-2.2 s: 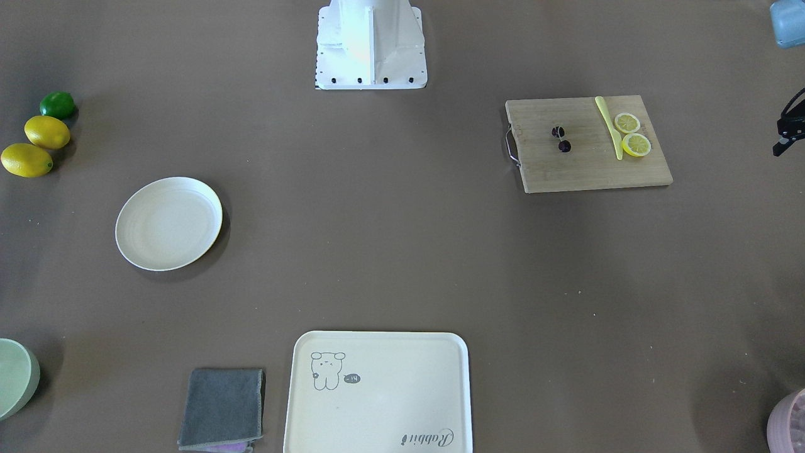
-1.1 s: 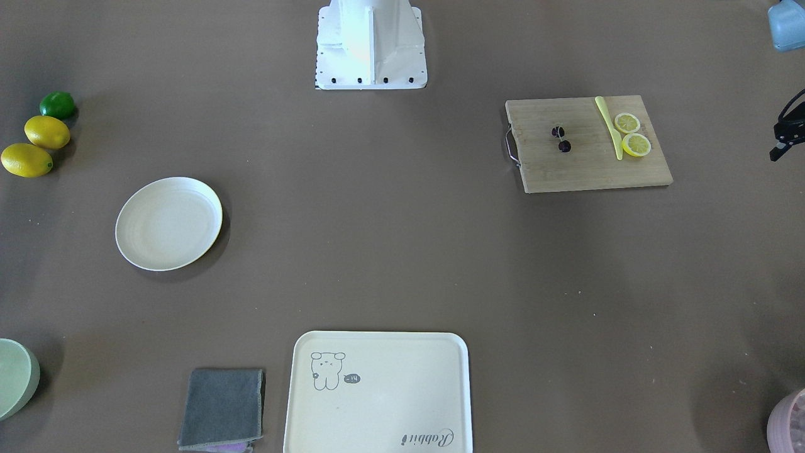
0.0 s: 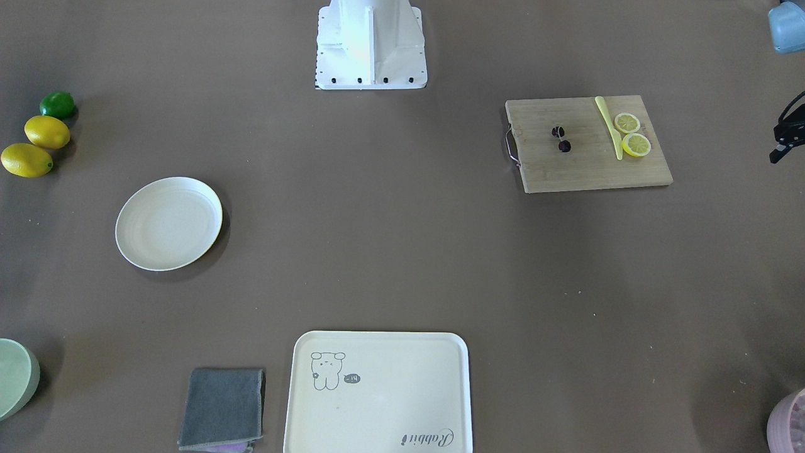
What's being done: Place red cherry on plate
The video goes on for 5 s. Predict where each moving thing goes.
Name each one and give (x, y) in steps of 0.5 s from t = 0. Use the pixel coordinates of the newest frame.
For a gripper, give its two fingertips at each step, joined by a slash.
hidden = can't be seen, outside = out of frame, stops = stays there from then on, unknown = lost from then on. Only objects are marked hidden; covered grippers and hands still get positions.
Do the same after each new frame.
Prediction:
cream round plate: (169, 224) (169, 224) (169, 224) (169, 224) (169, 224) (169, 224) (171, 223) (180, 221) (203, 216) (253, 204) (304, 191)
robot's left gripper: outside/(776, 158) outside/(777, 159) outside/(774, 161) outside/(775, 160) outside/(775, 160) outside/(776, 159) outside/(777, 159) outside/(776, 159) outside/(764, 155) (771, 152)/(728, 149) (693, 135)/(656, 140)
robot's right gripper: outside outside (73, 222)/(23, 237) (127, 231)/(82, 242) (141, 229)/(102, 239) (136, 231)/(115, 237) (129, 233)/(123, 235) (133, 230)/(130, 231) (145, 230)/(143, 231) (201, 217)/(199, 218) (275, 191)/(273, 192)

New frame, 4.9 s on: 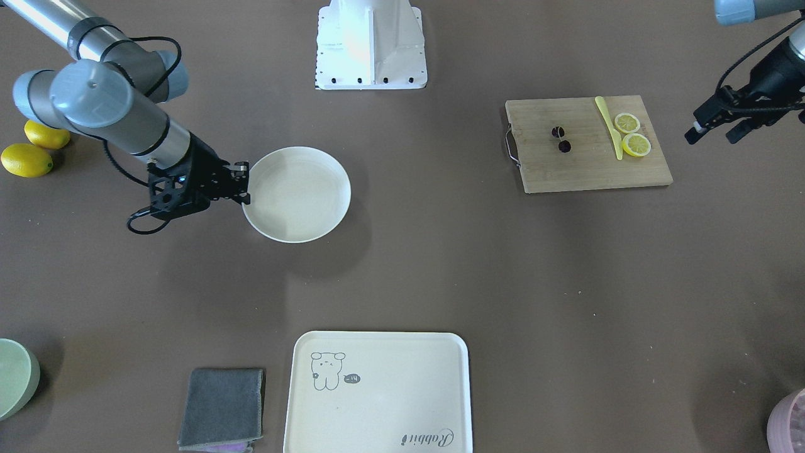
cream round plate: (296, 194) (350, 175) (361, 171) (368, 169) (372, 166) (375, 166) stops
robot's left gripper: (705, 136)/(668, 139) (633, 131)/(598, 141) (597, 131)/(563, 140) (584, 134)/(553, 141) (580, 142)/(551, 149) (582, 145)/(554, 152) (581, 148)/(556, 154) (576, 151)/(562, 155) stops
robot's right gripper: (267, 194)/(265, 194) (307, 180)/(305, 180) (321, 176)/(319, 176) (325, 176)/(323, 176) (328, 174)/(326, 174) (333, 171)/(331, 171) (338, 169)/(330, 171) (346, 167)/(311, 177) (341, 171)/(302, 181) (340, 169)/(300, 180) (332, 171)/(292, 181)

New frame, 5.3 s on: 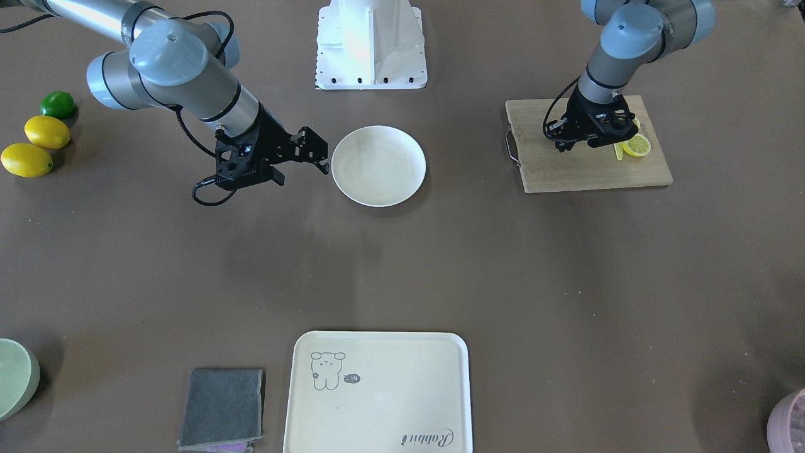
pair of dark red cherries: (562, 140) (515, 141) (468, 143) (422, 145) (403, 149) (384, 153) (375, 155) stops
robot's left gripper: (567, 148)/(562, 149) (538, 144)/(532, 145) (474, 150)/(469, 151) (424, 157)/(420, 158) (395, 159)/(391, 160) (386, 162)/(382, 163) (385, 162)/(380, 163) (406, 155)/(368, 160) (496, 164)/(449, 167) (671, 184)/(616, 179) (794, 175)/(736, 164)
robot's right gripper: (325, 171)/(284, 182) (293, 173)/(252, 183) (241, 187)/(199, 194) (166, 193)/(123, 201) (98, 188)/(53, 198) (58, 180)/(13, 191) (52, 177)/(7, 188) (48, 175)/(2, 186) (35, 175)/outside (16, 173)/outside outside

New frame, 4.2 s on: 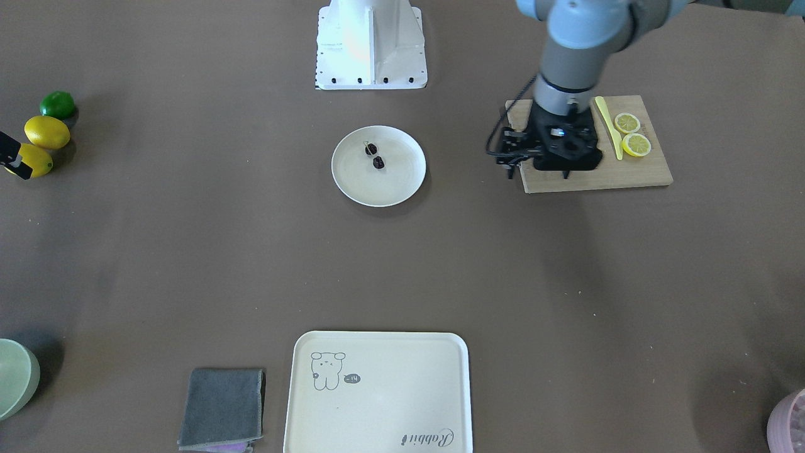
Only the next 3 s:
robot's left gripper: (574, 177)/(523, 177) (747, 181)/(690, 171) outside/(751, 161) (790, 167)/(738, 155) (793, 165)/(744, 152) (800, 163)/(750, 151) (800, 162)/(750, 150)
robot's right gripper: (28, 175)/outside outside outside stops

